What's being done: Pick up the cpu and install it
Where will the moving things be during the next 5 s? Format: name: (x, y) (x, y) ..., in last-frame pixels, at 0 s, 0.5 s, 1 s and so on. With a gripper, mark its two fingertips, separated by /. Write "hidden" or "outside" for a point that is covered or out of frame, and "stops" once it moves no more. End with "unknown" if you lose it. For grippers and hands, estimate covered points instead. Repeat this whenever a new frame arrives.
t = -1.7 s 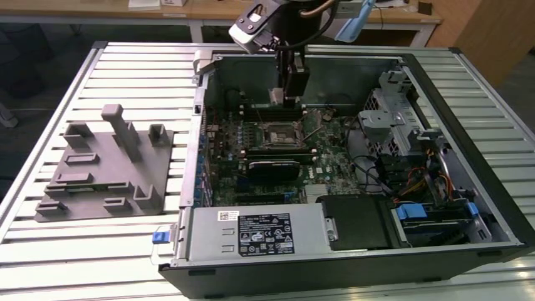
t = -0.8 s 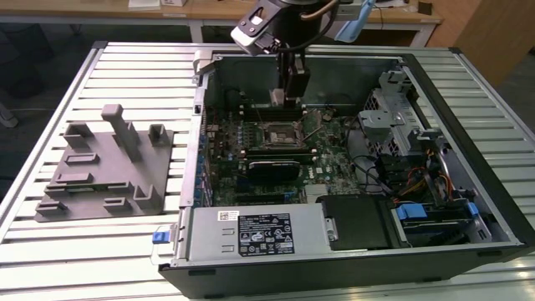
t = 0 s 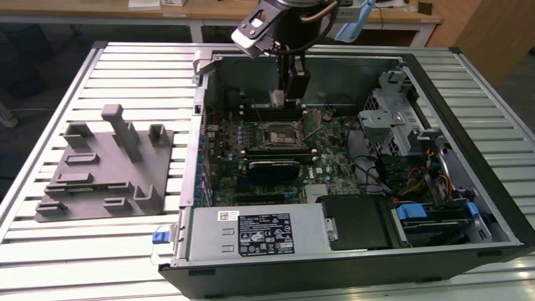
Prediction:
silver square CPU: (284, 99) (285, 100) (285, 102) (286, 105) (286, 107) (286, 109) (286, 111) (286, 113) (286, 115) stops
gripper: (288, 114)/(284, 98) (288, 115)/(284, 99) (289, 117)/(285, 101) (289, 120)/(285, 104) (289, 122)/(285, 106) (289, 123)/(285, 107) (289, 125)/(285, 109) (288, 128)/(285, 113) (288, 130)/(284, 115) stops

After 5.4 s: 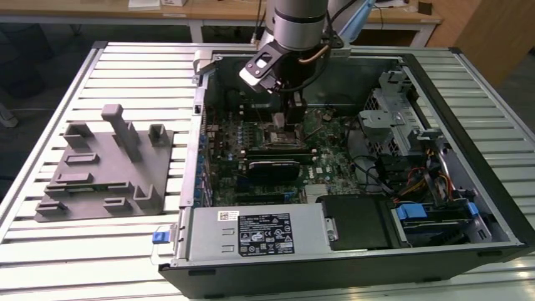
silver square CPU: (285, 120) (285, 122) (285, 124) (284, 125) (284, 126) (284, 128) (283, 128) stops
gripper: (288, 134)/(284, 119) (287, 136)/(284, 121) (287, 137)/(283, 123) (286, 139)/(283, 124) (286, 140)/(283, 125) (286, 141)/(283, 126) (286, 142)/(283, 128) stops

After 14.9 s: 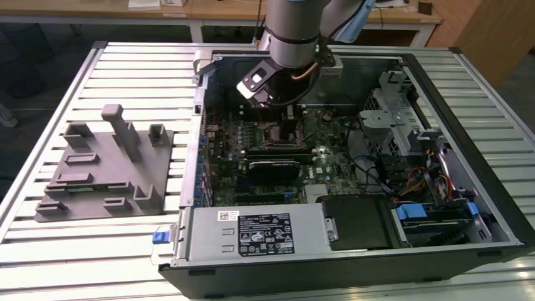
gripper: (283, 143)/(281, 127) (283, 140)/(282, 130) (282, 135)/(282, 134) (282, 134)/(282, 134) (282, 133)/(282, 133) (282, 133)/(282, 133) (283, 131)/(283, 131) (283, 129)/(283, 129) (283, 128)/(283, 127) (283, 126)/(283, 126) (284, 122)/(284, 122)

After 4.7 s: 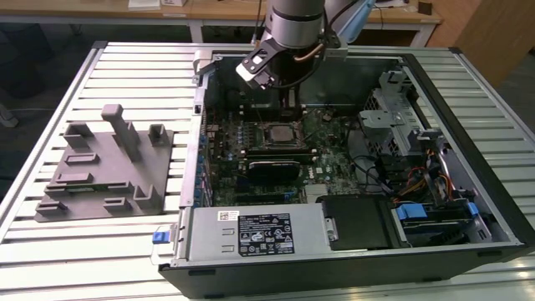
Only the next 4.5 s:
gripper: (283, 125)/(283, 124) (284, 121)/(284, 120) (285, 116)/(285, 116) (285, 116)/(285, 116) (286, 118)/(286, 118) (289, 118)/(288, 118) (292, 118)/(292, 118) stops

